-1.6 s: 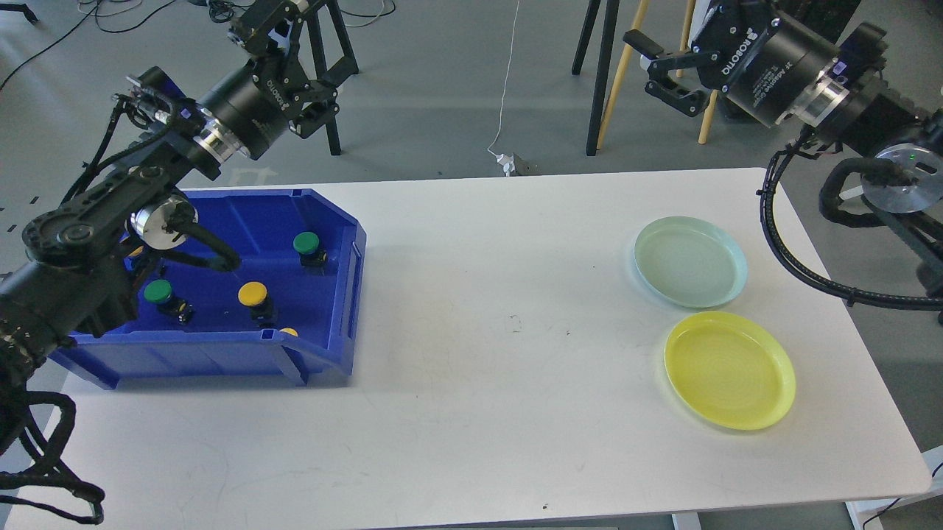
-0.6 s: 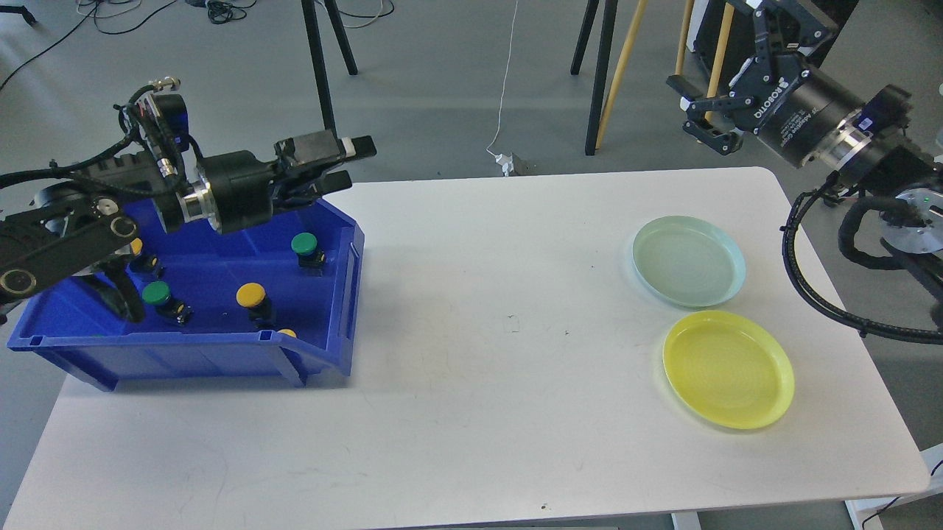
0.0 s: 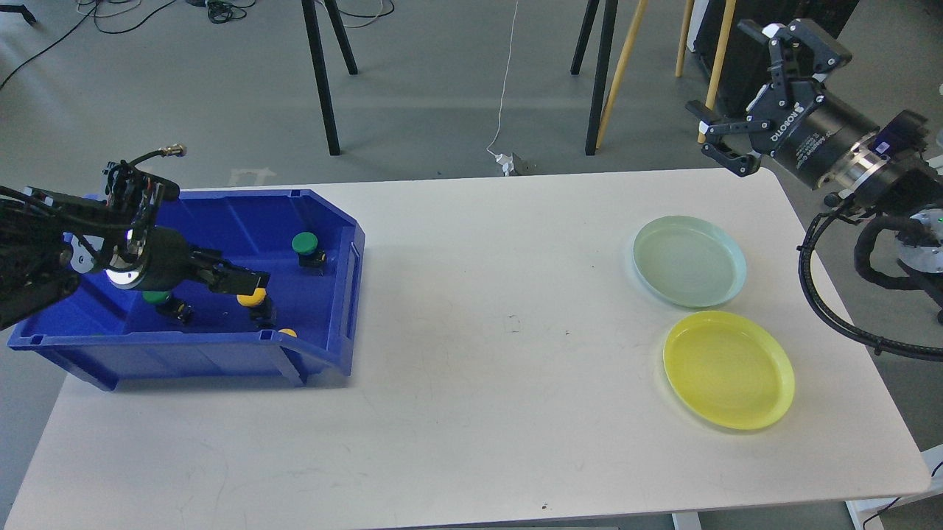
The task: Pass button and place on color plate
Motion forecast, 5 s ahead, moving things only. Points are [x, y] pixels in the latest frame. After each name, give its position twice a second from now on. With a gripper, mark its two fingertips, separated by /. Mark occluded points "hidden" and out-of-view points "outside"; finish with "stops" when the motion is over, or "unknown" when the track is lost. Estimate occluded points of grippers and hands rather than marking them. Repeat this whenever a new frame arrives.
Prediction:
yellow push button: [256, 303] [257, 303] [259, 303] [256, 294] [281, 247] [474, 144] [552, 130] [573, 138] [573, 140] [573, 140] [681, 198]
robot's left gripper: [258, 282]/[212, 263] [259, 292]/[213, 274] [267, 304]/[234, 291] [257, 302]/[246, 298] [242, 241]/[238, 239] [436, 126]/[433, 129] [556, 131]/[554, 136] [560, 132]/[558, 137] [560, 132]/[558, 138] [560, 111]/[548, 144] [524, 76]/[518, 122]
robot's right gripper: [742, 25]/[692, 99] [744, 36]/[695, 109] [744, 48]/[697, 119] [744, 59]/[698, 128] [747, 61]/[700, 130] [711, 69]/[680, 142] [637, 118]/[610, 191] [604, 107]/[575, 177] [570, 133]/[567, 139] [568, 127]/[568, 127] [679, 189]/[679, 190]

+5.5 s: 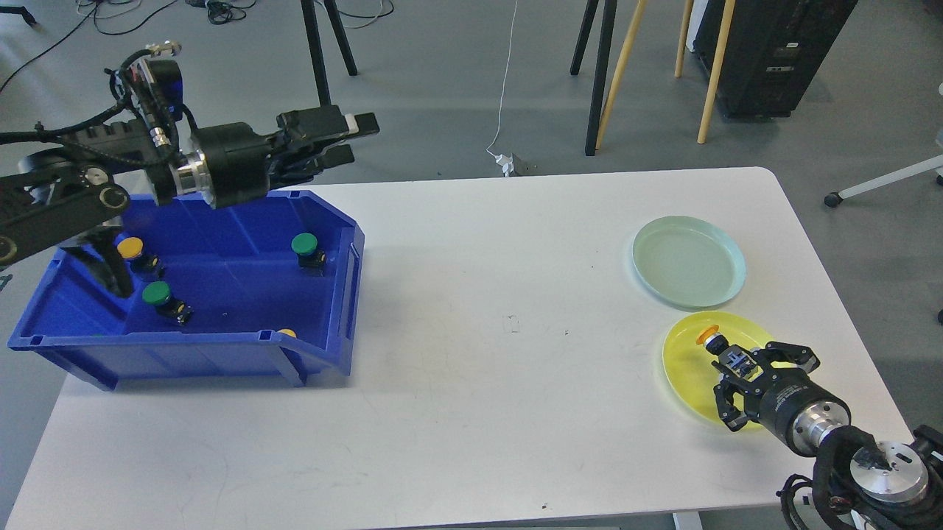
green push button: [168, 302] [168, 302] [168, 302] [168, 302] [171, 301] [175, 300] [236, 250] [328, 180] [538, 157] [539, 154] [536, 149]
robot's left gripper: [386, 115]/[366, 148] [211, 260]/[164, 255] [160, 267]/[107, 259] [179, 296]/[129, 289] [178, 301]/[141, 296] [163, 294]/[157, 294] [165, 280]/[162, 280] [324, 160]/[322, 162] [517, 156]/[516, 159] stops
robot's right gripper: [733, 345]/[723, 353] [761, 324]/[707, 360] [799, 190]/[729, 228] [799, 179]/[728, 218] [799, 181]/[728, 219] [799, 184]/[728, 223] [801, 182]/[731, 222] [731, 145]/[691, 210] [616, 114]/[584, 192] [563, 121]/[530, 192] [553, 131]/[545, 145]

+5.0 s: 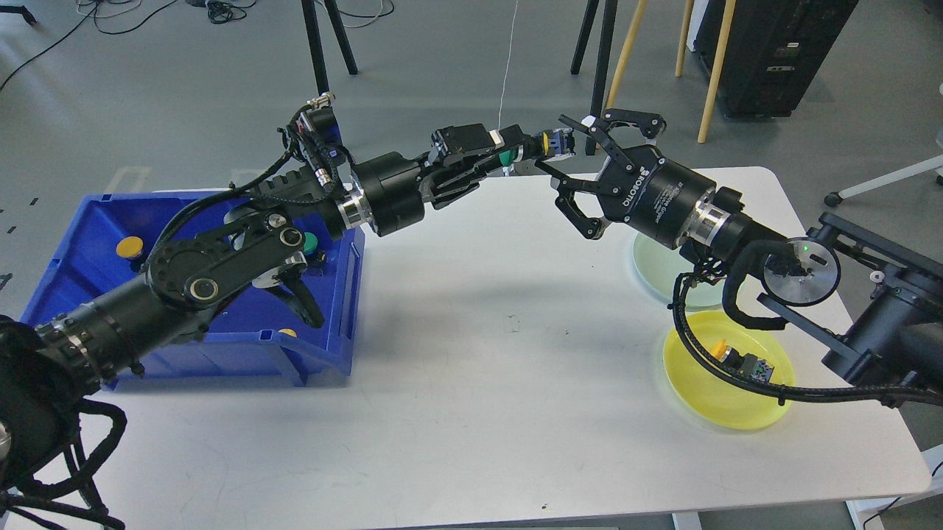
green push button: [536, 149] [534, 146] [531, 146] [529, 147] [530, 148] [532, 150] [534, 153] [541, 156] [545, 156] [561, 157] [653, 182]
robot's left gripper: [514, 155]/[512, 158] [516, 156]/[514, 161] [517, 153]/[513, 162] [516, 153]/[514, 157] [515, 155]/[514, 159] [516, 156]/[514, 160] [516, 157]/[514, 160] [524, 160]/[522, 164] [525, 161]/[521, 170] [516, 140]/[504, 174] [509, 142]/[501, 179]
robot's right gripper: [552, 132]/[546, 143] [546, 135]/[545, 136] [543, 138]/[543, 139] [543, 142]/[542, 144] [550, 129]/[536, 154] [558, 119]/[534, 163] [565, 114]/[534, 172] [551, 132]/[535, 163] [529, 148]/[529, 148] [545, 155]/[545, 155] [679, 207]/[678, 207]

